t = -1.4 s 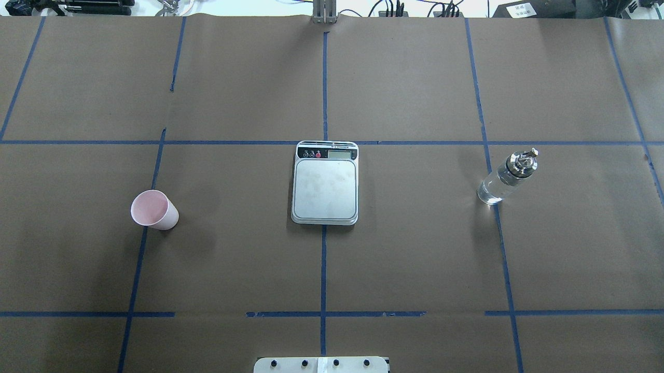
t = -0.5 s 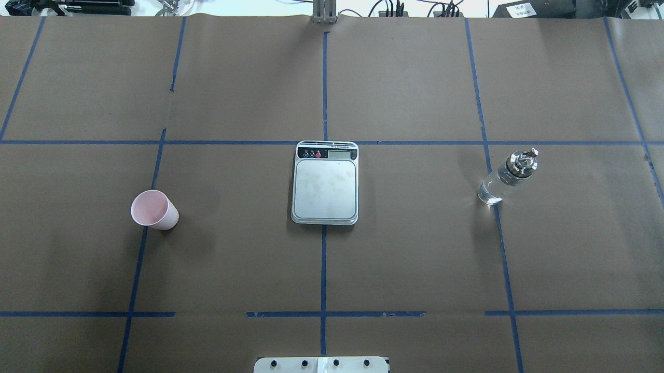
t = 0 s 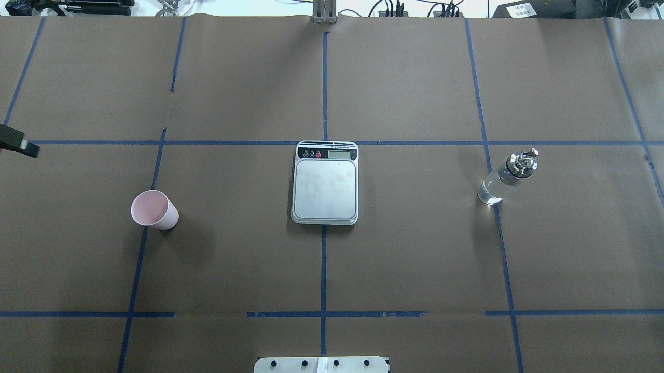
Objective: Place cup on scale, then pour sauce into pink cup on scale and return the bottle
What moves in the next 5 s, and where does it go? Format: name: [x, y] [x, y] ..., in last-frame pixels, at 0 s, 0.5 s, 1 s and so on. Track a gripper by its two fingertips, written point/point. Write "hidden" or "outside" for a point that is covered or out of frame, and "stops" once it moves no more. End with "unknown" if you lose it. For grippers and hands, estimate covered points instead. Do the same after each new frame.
pink cup: [156, 210] [156, 210] [156, 210] [156, 210] [156, 210] [164, 209] [231, 199] [289, 190] [312, 180] [327, 176] [329, 179]
robot's left gripper: outside/[26, 152] [84, 188]/[122, 187] [106, 198]/[145, 197] [113, 204]/[151, 204] [127, 211]/[153, 211] [142, 211]/[144, 211] [195, 196]/[196, 196] [276, 190]/[277, 190] [303, 174]/[305, 174] [308, 178]/[309, 178] [309, 181]/[310, 180]

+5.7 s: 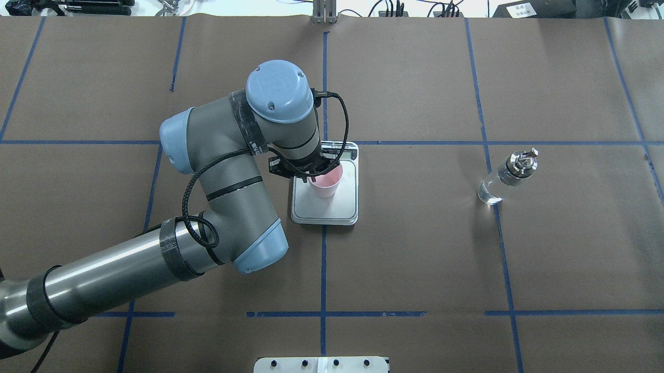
robot's left gripper: [306, 179]/[311, 179] [302, 175]/[319, 173] [249, 159]/[273, 156] [220, 153]/[244, 149] [207, 146]/[232, 141] stops
robot's right gripper: outside outside [659, 169]/outside [626, 193]/[651, 182] [588, 201]/[614, 195] [559, 197]/[588, 192] [531, 204]/[561, 200] [502, 219]/[535, 211] [503, 210]/[537, 202] [495, 197]/[532, 190] [489, 193]/[528, 190]

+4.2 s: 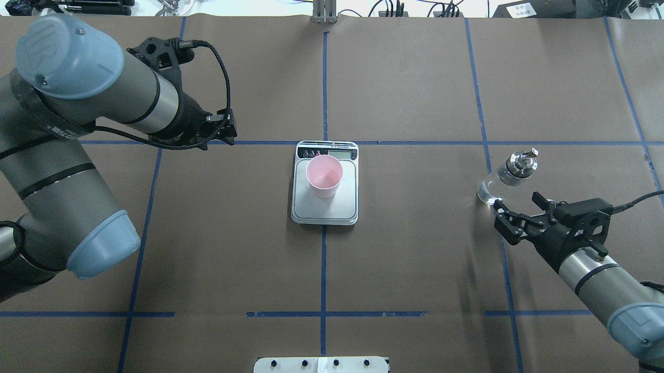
clear glass bottle with metal spout: [506, 179] [506, 179] [506, 179] [506, 179] [506, 179] [506, 179] [506, 179] [506, 177] [503, 173] [488, 165] [453, 155]
robot's right gripper: [497, 203]/[532, 196] [493, 194]/[531, 189] [489, 193]/[528, 191] [484, 193]/[522, 191] [485, 188]/[523, 186] [480, 180]/[517, 179] [480, 176]/[516, 175] [483, 172]/[508, 172] [480, 168]/[507, 167] [465, 161]/[494, 159] [438, 154]/[468, 151]

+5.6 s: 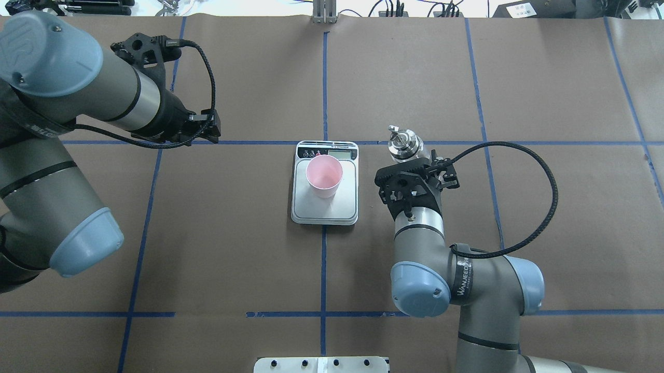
clear glass bottle with metal spout: [412, 156] [406, 160] [400, 163] [396, 166] [396, 169] [397, 167] [398, 158] [398, 153] [399, 150] stops
robot's left gripper: [190, 141]/[215, 138] [158, 132]/[183, 133] [149, 129]/[174, 130] stops
robot's right gripper: [402, 162]/[431, 154] [401, 168]/[427, 154] [399, 172]/[420, 155] [396, 171]/[412, 153] [399, 173]/[412, 154] [402, 172]/[412, 150] [407, 161]/[412, 138] [409, 155]/[409, 132] [410, 151]/[409, 128] stops

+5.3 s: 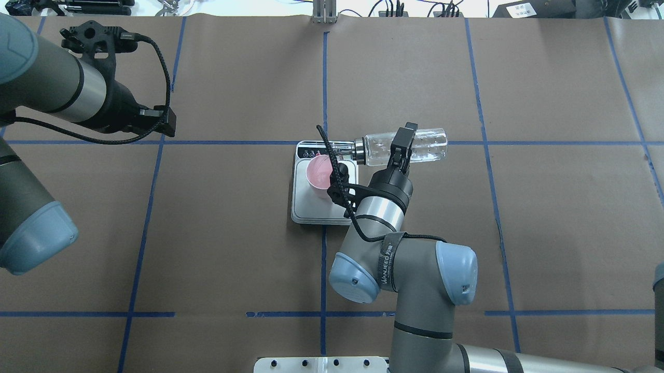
clear glass bottle with metal spout: [399, 147] [397, 154] [390, 163] [404, 160] [421, 157] [456, 161] [490, 165] [494, 168] [497, 171] stops
robot's right gripper: [408, 150]/[412, 128] [398, 160]/[410, 140] [386, 168]/[405, 151] [389, 168]/[415, 155] [404, 163]/[433, 158] [438, 162]/[467, 158] [467, 167]/[495, 165] [472, 170]/[499, 169] [472, 170]/[499, 171] [474, 172]/[501, 173] [477, 173]/[504, 174]

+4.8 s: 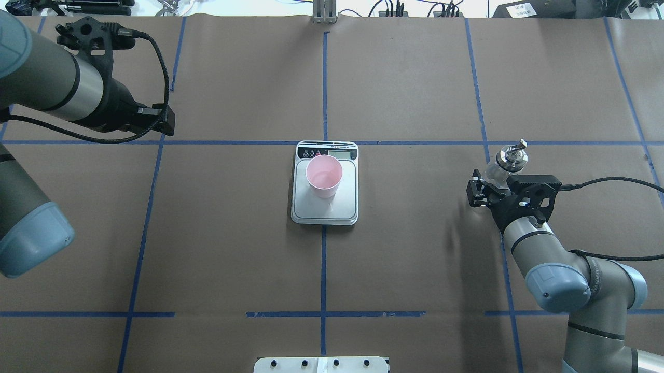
robot's left gripper: [143, 130]/[171, 131] [144, 130]/[171, 131] [144, 130]/[171, 131] [145, 130]/[172, 131] [144, 130]/[172, 131] [143, 130]/[171, 130] [141, 130]/[169, 131] [140, 132]/[168, 133] [138, 130]/[165, 132] [89, 98]/[115, 105] outside
robot's right gripper: [476, 173]/[503, 173] [478, 174]/[505, 174] [476, 175]/[514, 176] [471, 180]/[509, 181] [468, 195]/[506, 194] [477, 209]/[516, 206] [503, 225]/[543, 221] [542, 238]/[580, 231] [602, 200]/[636, 192] [648, 154]/outside outside

